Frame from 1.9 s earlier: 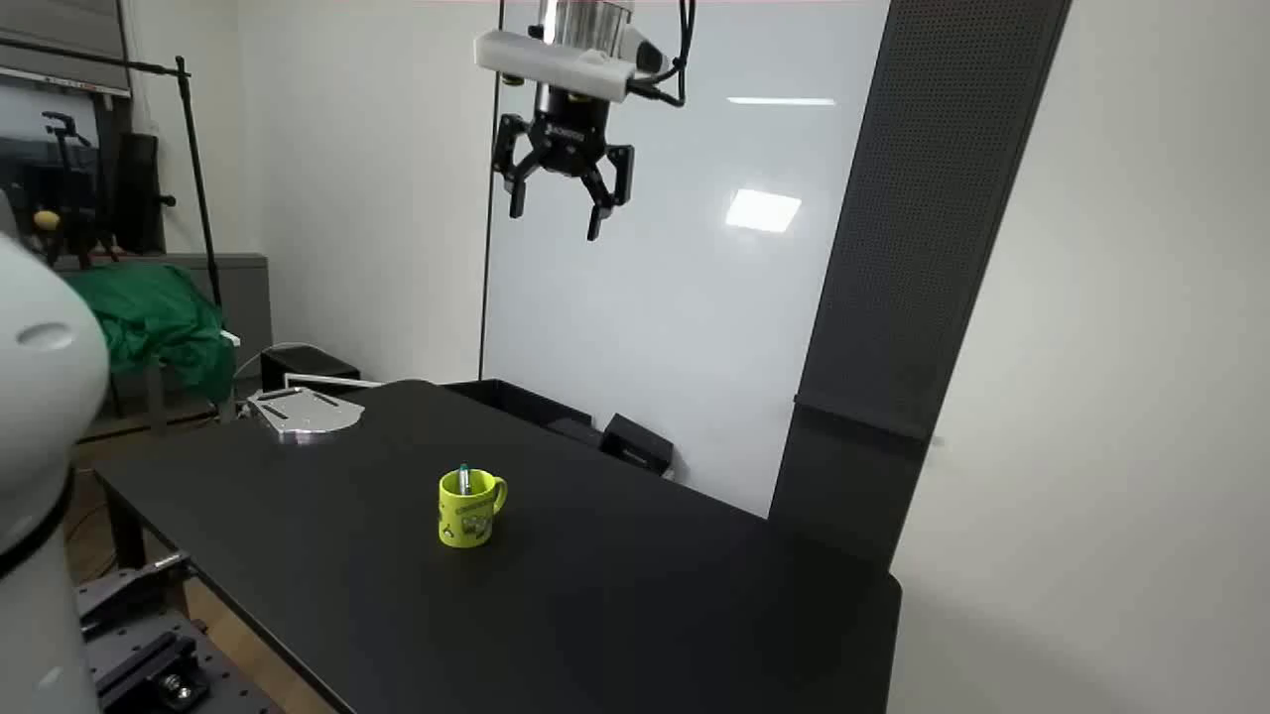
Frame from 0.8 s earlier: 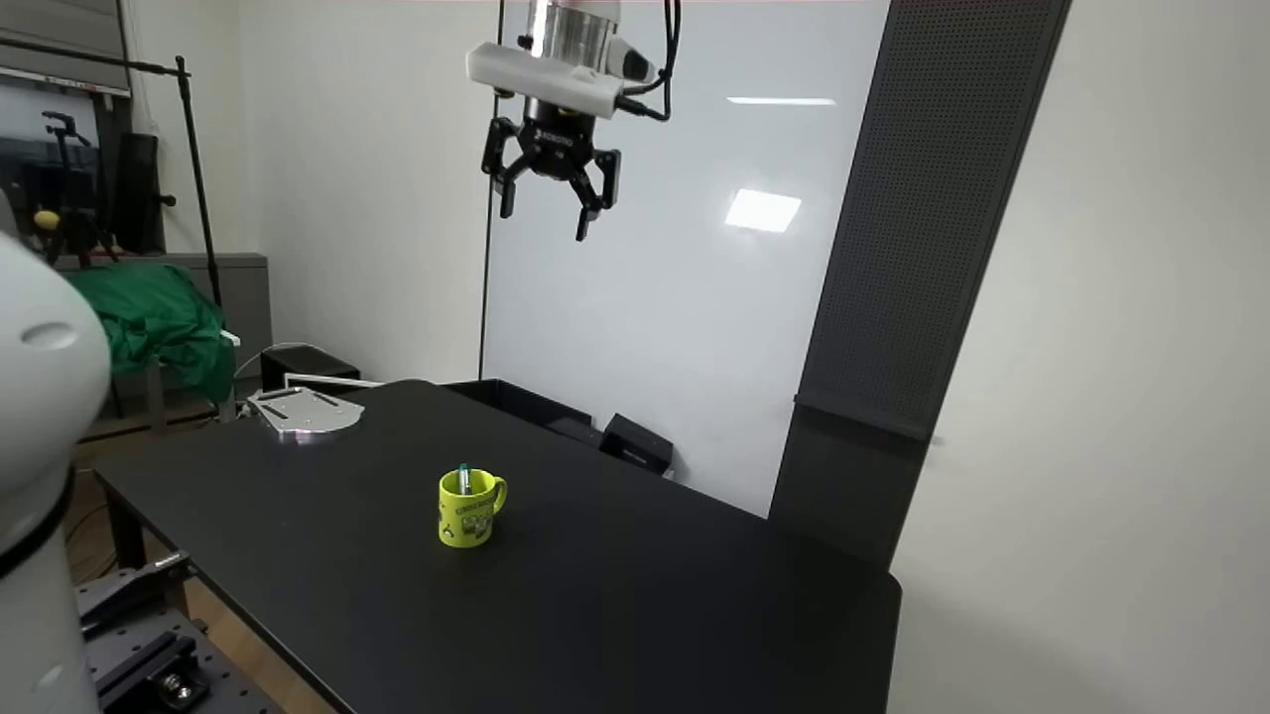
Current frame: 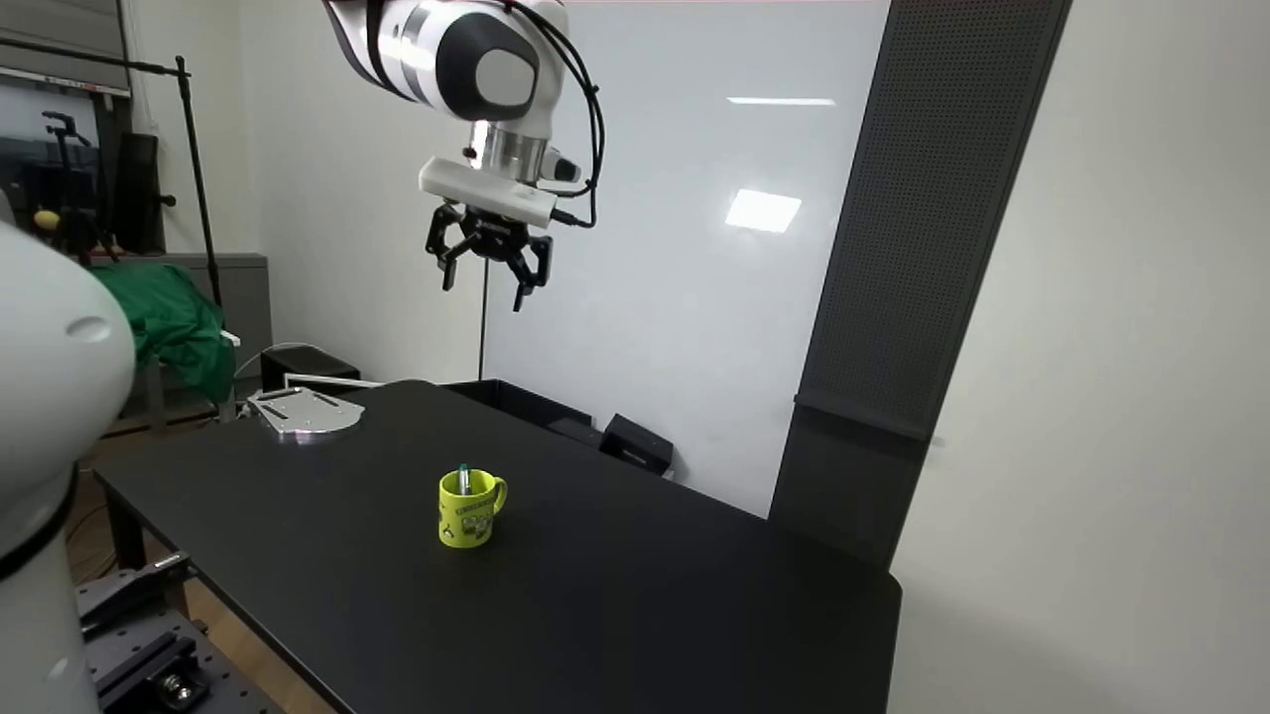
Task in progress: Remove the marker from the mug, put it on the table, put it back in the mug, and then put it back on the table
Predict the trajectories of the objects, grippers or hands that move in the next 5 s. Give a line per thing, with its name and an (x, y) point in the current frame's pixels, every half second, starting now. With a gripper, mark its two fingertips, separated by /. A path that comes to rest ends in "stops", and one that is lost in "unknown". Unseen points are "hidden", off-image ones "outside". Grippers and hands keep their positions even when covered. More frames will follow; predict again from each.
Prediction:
gripper: (516, 306)/(453, 288) (517, 307)/(453, 289) (505, 347)/(440, 333) (519, 373)/(460, 371) (507, 376)/(452, 377) (515, 375)/(460, 378) (525, 378)/(473, 384) (501, 404)/(449, 409) (490, 419)/(440, 424) (483, 438)/(432, 442) (482, 451)/(430, 454)

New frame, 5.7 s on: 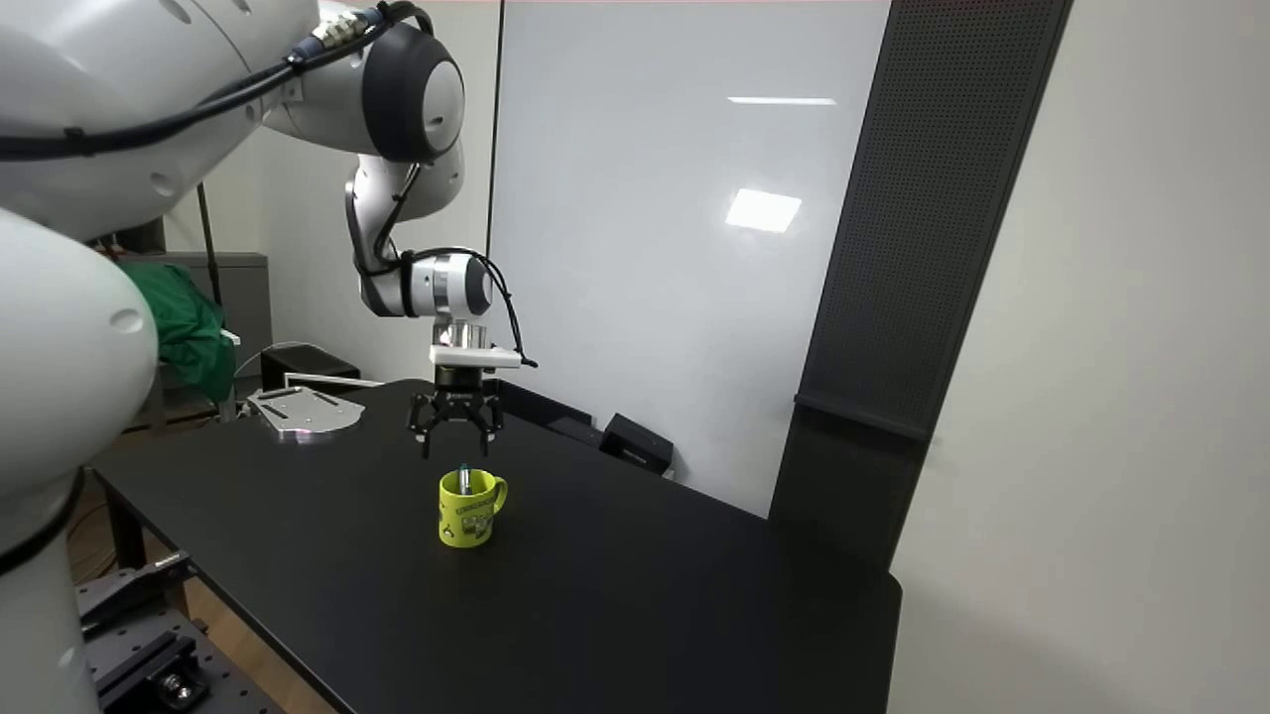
green-capped marker: (466, 500) (466, 500) (466, 500) (466, 500) (466, 500) (466, 500) (458, 500) (460, 498) (467, 480) (470, 462) (463, 449)
gripper: (481, 456)/(429, 458) (480, 456)/(427, 458) (478, 456)/(425, 457) (478, 456)/(425, 457) (478, 459)/(425, 460) (470, 467)/(429, 468) (458, 472)/(443, 472) (459, 470)/(445, 470) (467, 455)/(453, 455) (471, 435)/(457, 435) (467, 419)/(453, 419)

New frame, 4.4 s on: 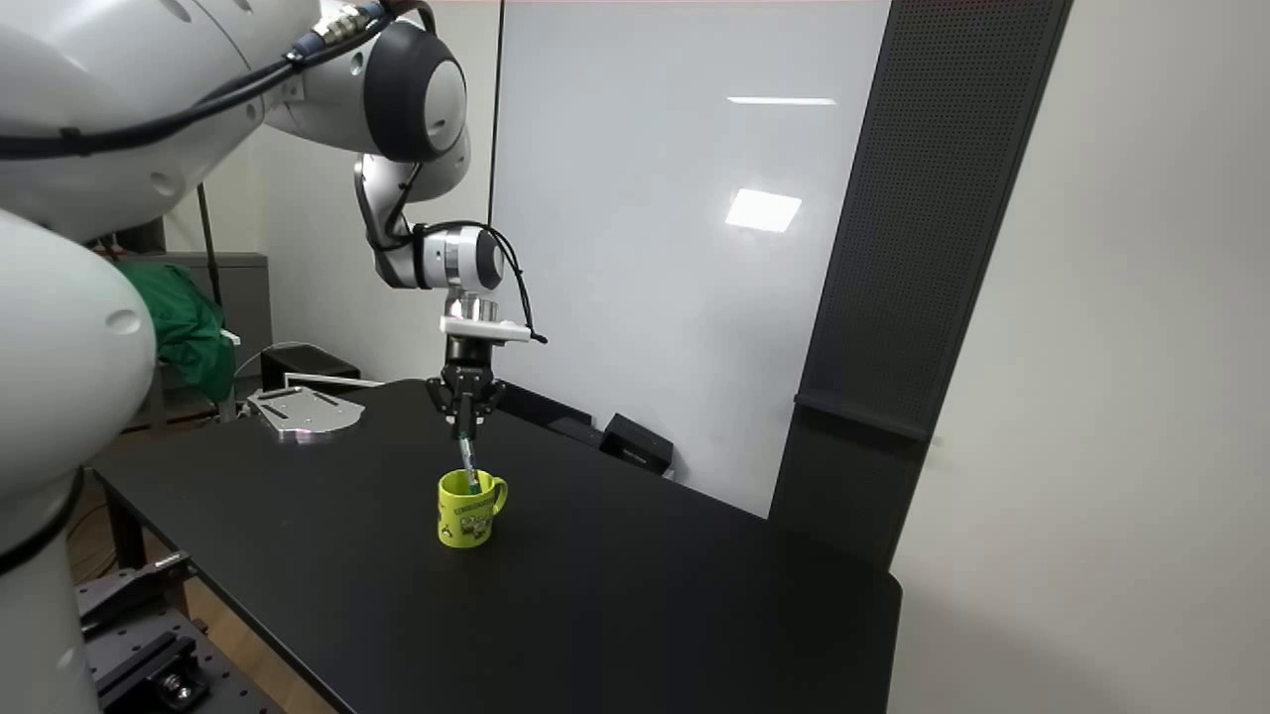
green-capped marker: (470, 466) (467, 447) (448, 456) (436, 467) (423, 478) (447, 458) (480, 454) (497, 497) (506, 548) (506, 583) (511, 583)
lime green mug: (468, 508) (468, 508) (468, 508) (454, 520) (441, 532) stops
gripper: (470, 439)/(457, 439) (469, 420)/(455, 420) (449, 428)/(434, 428) (424, 447)/(409, 447) (425, 455)/(410, 454) (446, 430)/(431, 430) (480, 425)/(465, 424) (502, 465)/(487, 464) (518, 514)/(503, 511) (522, 550)/(507, 545) (529, 552)/(515, 548)

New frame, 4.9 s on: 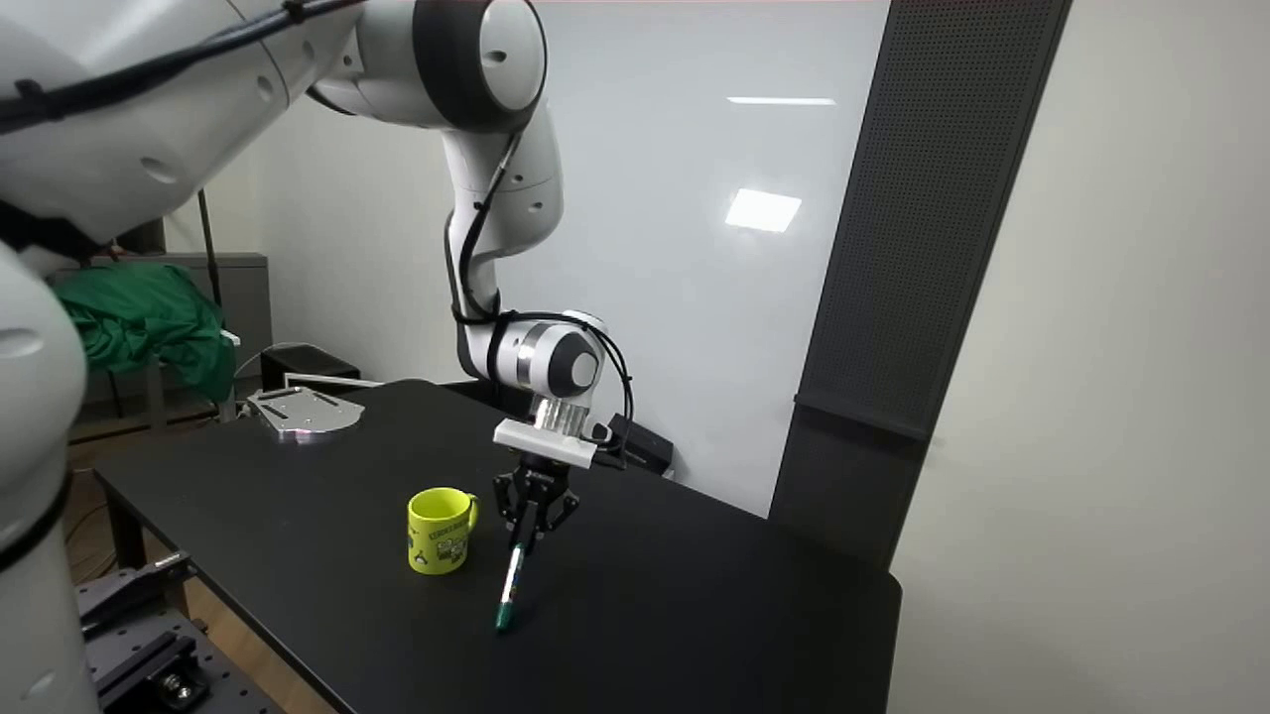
gripper: (529, 552)/(515, 548) (529, 553)/(500, 545) (515, 553)/(458, 544) (494, 561)/(432, 552) (494, 560)/(431, 552) (508, 565)/(445, 558) (519, 582)/(456, 575) (525, 606)/(461, 598) (531, 613)/(469, 605) (519, 625)/(482, 620) (507, 622)/(495, 621)

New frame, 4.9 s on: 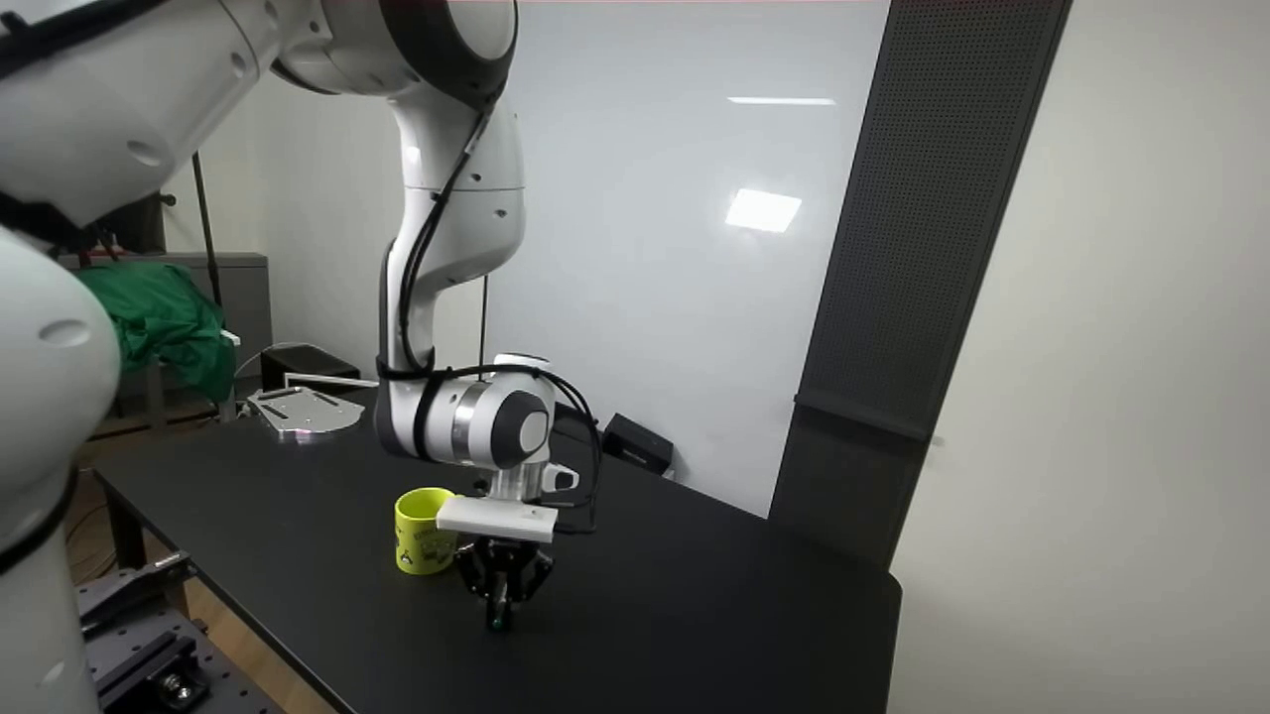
green-capped marker: (502, 595) (506, 568) (506, 541) (474, 510) (460, 478) (440, 459) (425, 456) (417, 462) (415, 474) (413, 489) (417, 502)
gripper: (508, 622)/(494, 620) (513, 612)/(501, 608) (510, 556)/(501, 550) (481, 509)/(476, 500) (453, 468)/(451, 458) (427, 447)/(427, 437) (408, 445)/(409, 434) (396, 450)/(397, 439) (392, 461)/(394, 450) (391, 473)/(392, 462) (393, 486)/(395, 475)

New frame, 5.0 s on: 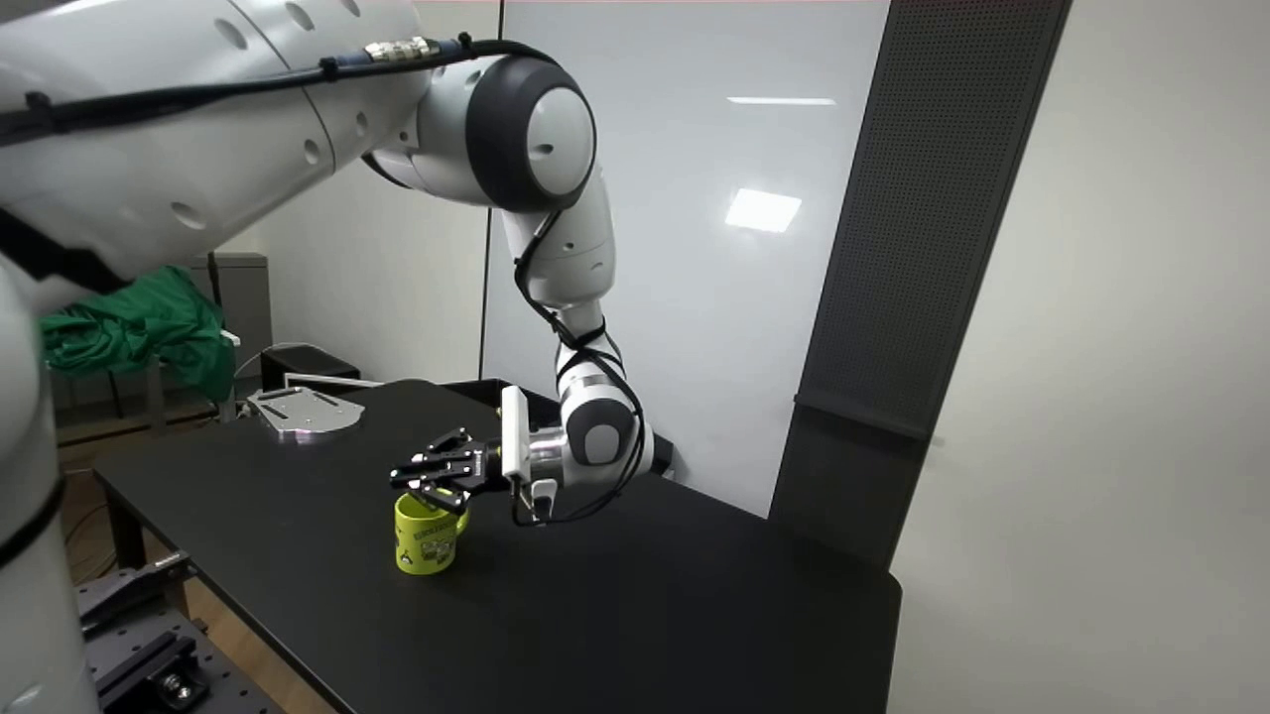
green-capped marker: (417, 502) (419, 526) stops
gripper: (393, 486)/(395, 475) (395, 500)/(399, 465) (405, 512)/(402, 458) (430, 528)/(407, 478) (453, 534)/(412, 491) (479, 529)/(425, 500) (511, 513)/(449, 504) (530, 490)/(473, 501) (512, 468)/(464, 488) (482, 461)/(439, 483) (451, 459)/(415, 482)

